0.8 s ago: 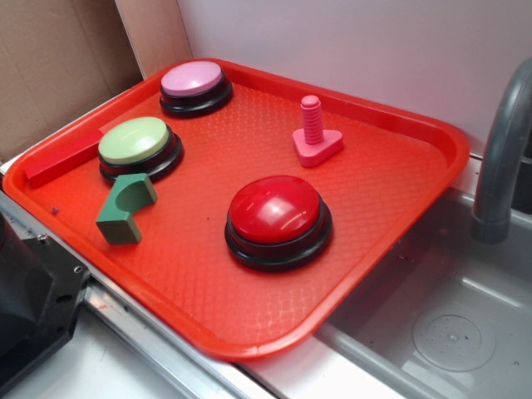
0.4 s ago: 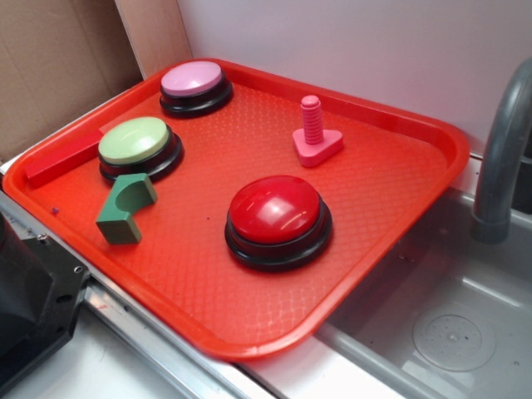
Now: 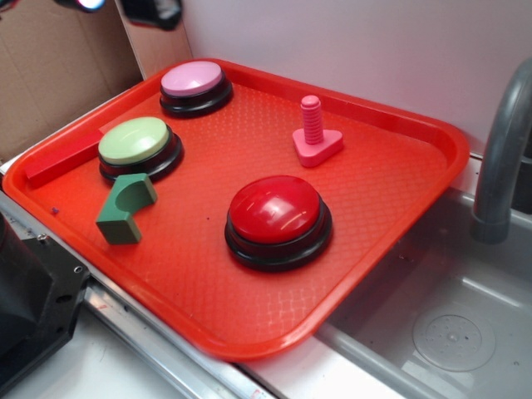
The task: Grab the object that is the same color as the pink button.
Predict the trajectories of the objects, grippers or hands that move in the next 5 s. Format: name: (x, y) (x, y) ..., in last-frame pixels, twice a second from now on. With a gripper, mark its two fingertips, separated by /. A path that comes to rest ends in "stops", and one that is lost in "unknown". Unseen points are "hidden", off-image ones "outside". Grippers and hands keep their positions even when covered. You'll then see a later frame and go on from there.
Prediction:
pink toy bolt: (316, 136) (316, 136) (316, 136) (313, 135) (313, 134) (317, 134) (317, 134) (317, 135) (313, 134) (267, 87) (177, 21)
robot's right gripper: (114, 15)/(175, 26) (260, 72)/(326, 84) (280, 79)/(337, 89) (282, 106)/(335, 117) (294, 121)/(341, 133) (303, 128)/(330, 136) (275, 96)/(329, 105) (293, 114)/(347, 123) (303, 129)/(339, 138) (281, 106)/(310, 112) (146, 12)/(180, 10)

